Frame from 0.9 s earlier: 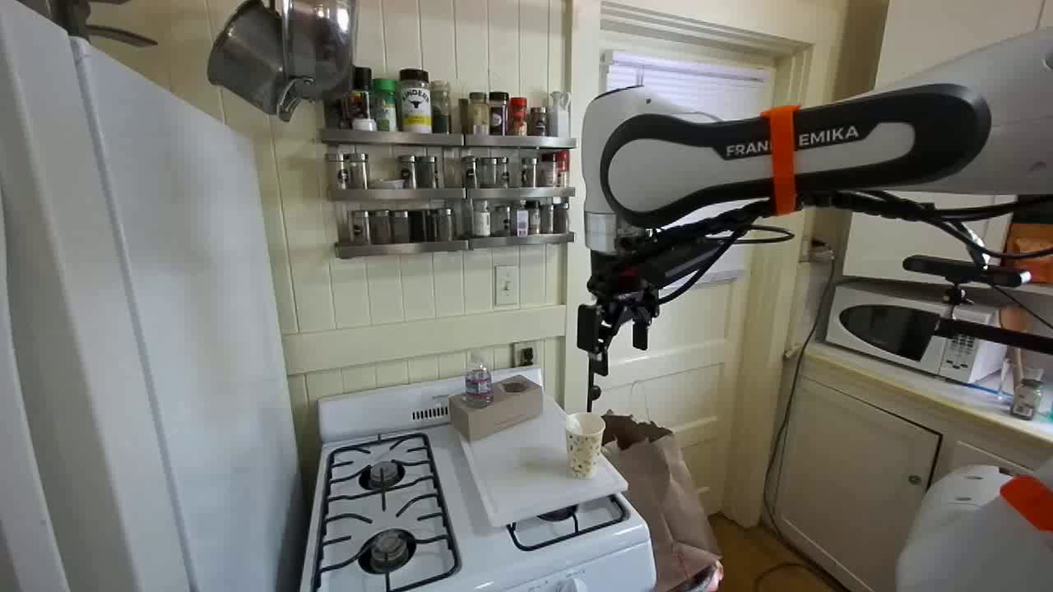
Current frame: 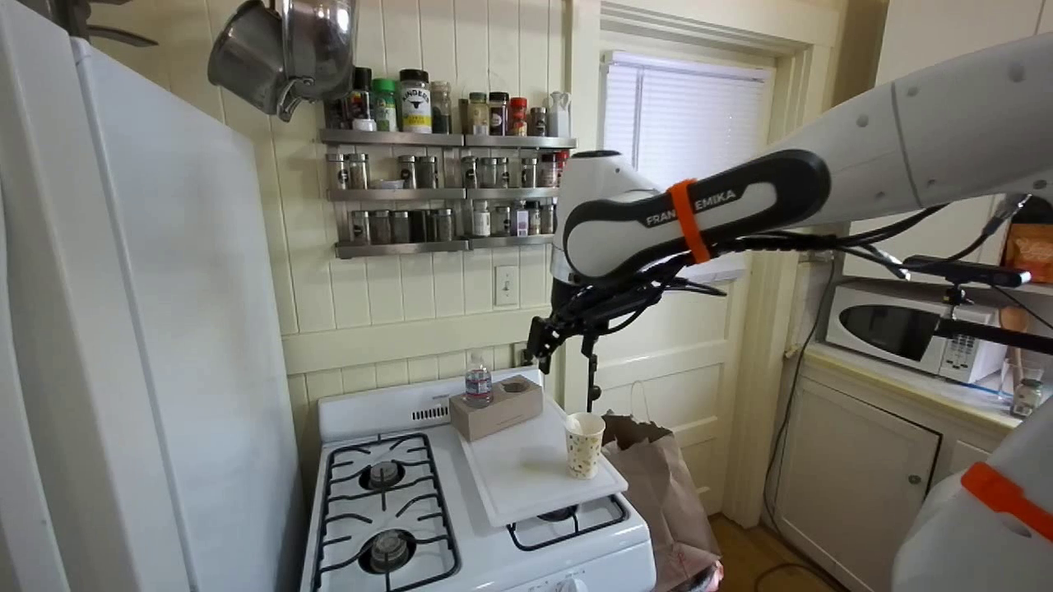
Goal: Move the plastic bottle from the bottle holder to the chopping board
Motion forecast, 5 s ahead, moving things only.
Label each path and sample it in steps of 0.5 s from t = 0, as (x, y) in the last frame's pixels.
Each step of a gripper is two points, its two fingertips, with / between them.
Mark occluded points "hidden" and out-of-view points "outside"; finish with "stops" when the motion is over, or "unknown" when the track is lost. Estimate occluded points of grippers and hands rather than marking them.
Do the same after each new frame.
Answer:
gripper: (585, 355)/(546, 372) (568, 363)/(532, 374) (566, 362)/(531, 372) (563, 380)/(527, 390) (533, 379)/(499, 390) (521, 372)/(488, 381) (520, 369)/(487, 377) (505, 369)/(472, 377) (494, 371)/(464, 378) (484, 373)/(469, 377) (481, 364)/(468, 367)

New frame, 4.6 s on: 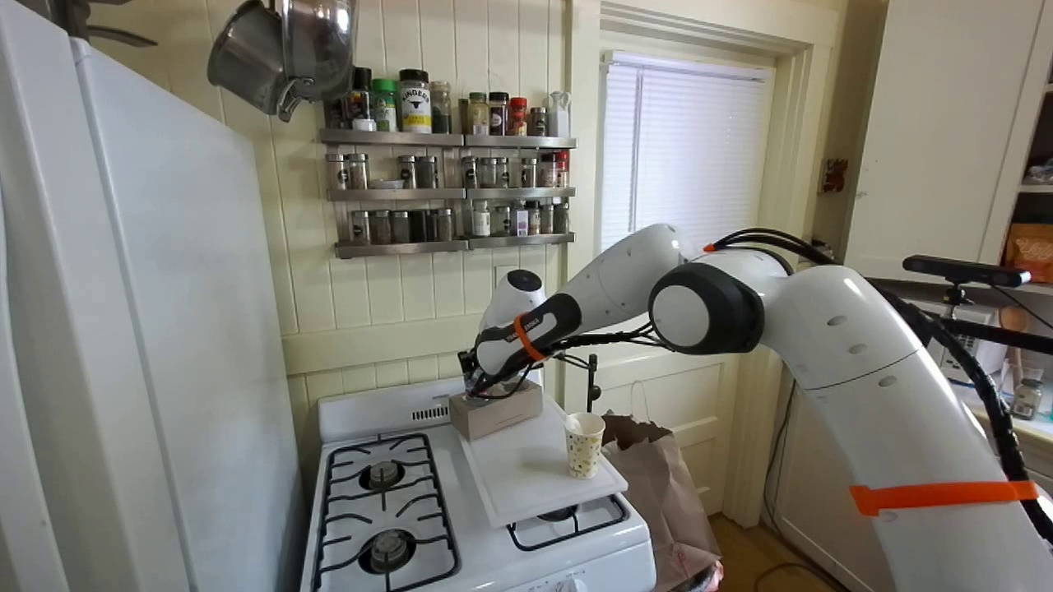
clear plastic bottle: (477, 390) (474, 372) (472, 355) (477, 347) (490, 350) (503, 375) (500, 390) (496, 401) (496, 407) stops
gripper: (483, 373)/(469, 376) (481, 359)/(468, 362) (480, 336)/(468, 339) (481, 326)/(468, 329) (497, 330)/(485, 333) (511, 348)/(499, 352) (504, 370)/(492, 373) (502, 377)/(491, 380) (504, 386)/(493, 390) (507, 382)/(484, 390) (513, 374)/(485, 384)

